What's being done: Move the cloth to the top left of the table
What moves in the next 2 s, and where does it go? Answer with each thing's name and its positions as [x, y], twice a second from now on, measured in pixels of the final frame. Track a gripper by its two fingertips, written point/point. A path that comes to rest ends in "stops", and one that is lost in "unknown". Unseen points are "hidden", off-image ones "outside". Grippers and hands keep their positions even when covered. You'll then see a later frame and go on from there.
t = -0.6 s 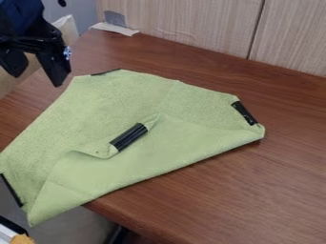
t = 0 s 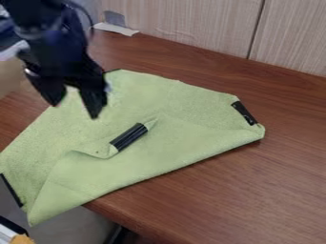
green cloth with black tape: [117, 134] [118, 132] [121, 130] [142, 104] [156, 86]
black robot gripper: [55, 105]/[95, 118] [84, 130]/[122, 144] [101, 142]/[135, 155] [127, 111]/[159, 123] [143, 91]/[174, 102]

